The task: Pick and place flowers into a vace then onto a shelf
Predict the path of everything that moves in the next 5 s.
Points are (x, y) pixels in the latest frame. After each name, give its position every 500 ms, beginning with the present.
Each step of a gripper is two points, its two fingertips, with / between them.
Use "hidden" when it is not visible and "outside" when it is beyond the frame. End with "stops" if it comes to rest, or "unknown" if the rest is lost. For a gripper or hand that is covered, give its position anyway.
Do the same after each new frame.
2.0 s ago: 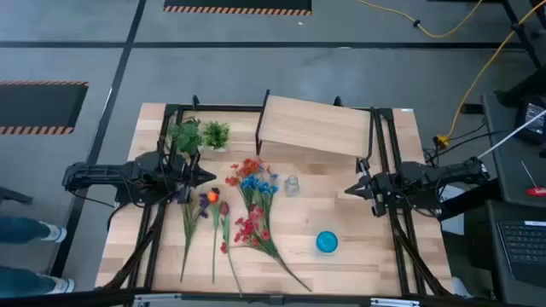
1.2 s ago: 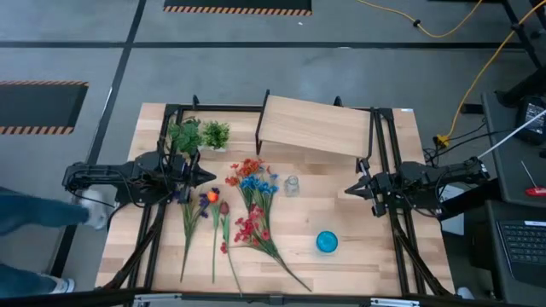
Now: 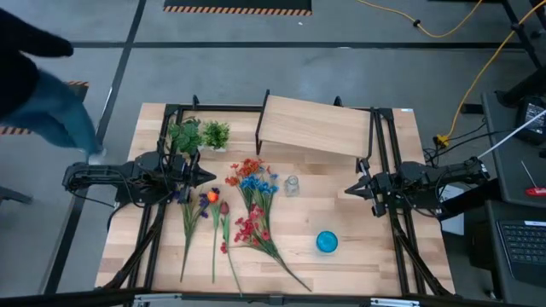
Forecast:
robot's left gripper: (217, 178)/(216, 178) (217, 178)/(216, 178) (217, 178)/(216, 178) (217, 178)/(216, 178) (217, 177)/(217, 177) (217, 177)/(217, 177) (217, 176)/(217, 177) (218, 170)/(218, 170) (227, 169)/(227, 169) (237, 175)/(236, 175) (237, 173)/(237, 173)
robot's right gripper: (346, 192)/(345, 191) (346, 192)/(345, 192) (346, 192)/(345, 192) (346, 192)/(345, 192) (346, 192)/(345, 192) (346, 192)/(345, 192) (345, 187)/(345, 186) (343, 174)/(343, 174) (327, 163)/(327, 163) (319, 173)/(319, 173) (306, 193)/(306, 193)

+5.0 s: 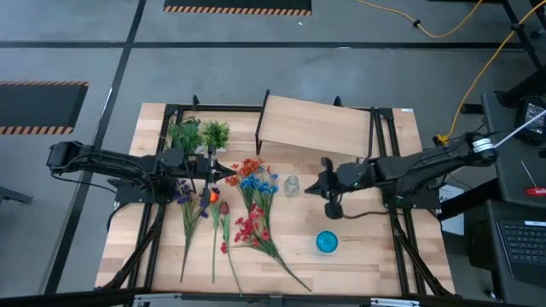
robot's right gripper: (306, 193)/(306, 193) (298, 218)/(298, 217) (288, 249)/(288, 248) (284, 254)/(284, 254) (283, 255)/(283, 254) (282, 258)/(282, 249) (278, 254)/(280, 244) (277, 257)/(279, 247) stops

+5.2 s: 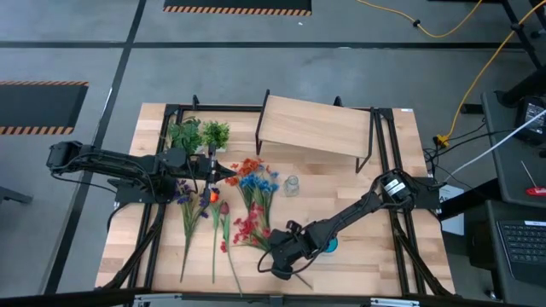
red flower bunch: (259, 239) (258, 240) (257, 238) (258, 232) (259, 226) (259, 220) (260, 217) (258, 213) (262, 202) (264, 181) (276, 175)
dark red tulip: (228, 236) (228, 236) (228, 236) (231, 236) (236, 236) (241, 235) (241, 235) (236, 235) stops
robot's right gripper: (276, 254)/(279, 246) (278, 248)/(279, 247) (279, 244)/(279, 244) (284, 238)/(284, 238) (281, 239)/(281, 239) (286, 227)/(286, 227) (288, 222)/(288, 222) (286, 218)/(286, 218) (291, 212)/(291, 212) (296, 190)/(296, 190) (300, 178)/(300, 178)

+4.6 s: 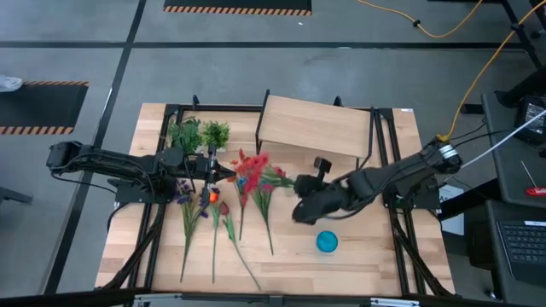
red flower bunch: (264, 177) (279, 175) (293, 172) (306, 169) (302, 169) (296, 168) (291, 167) (282, 167) (278, 170) (275, 172) (274, 175)
robot's right gripper: (296, 185)/(296, 185) (302, 176)/(302, 176) (308, 173)/(308, 173) (313, 170)/(313, 170) (305, 171)/(305, 171) (299, 168)/(299, 168) (293, 171)/(293, 171) (289, 172)/(289, 172) (288, 174)/(288, 174) stops

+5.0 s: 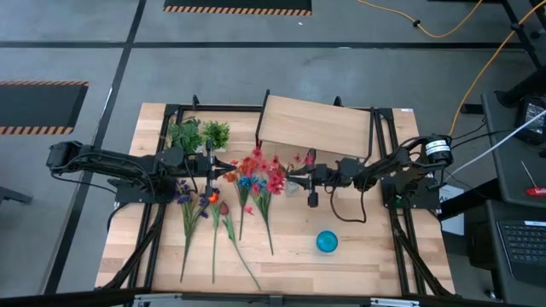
robot's left gripper: (237, 168)/(237, 168) (237, 168)/(237, 168) (237, 169)/(237, 169) (237, 169)/(237, 169) (237, 169)/(237, 169) (237, 169)/(237, 169) (237, 170)/(237, 171) (237, 172)/(237, 172) (236, 179)/(236, 179) (240, 189)/(240, 189) (238, 210)/(238, 210)
robot's right gripper: (286, 177)/(286, 174) (286, 176)/(286, 173) (286, 176)/(286, 173) (285, 178)/(286, 169) (288, 178)/(289, 167) (298, 176)/(299, 165) (305, 173)/(305, 169) (309, 170)/(309, 170) stops

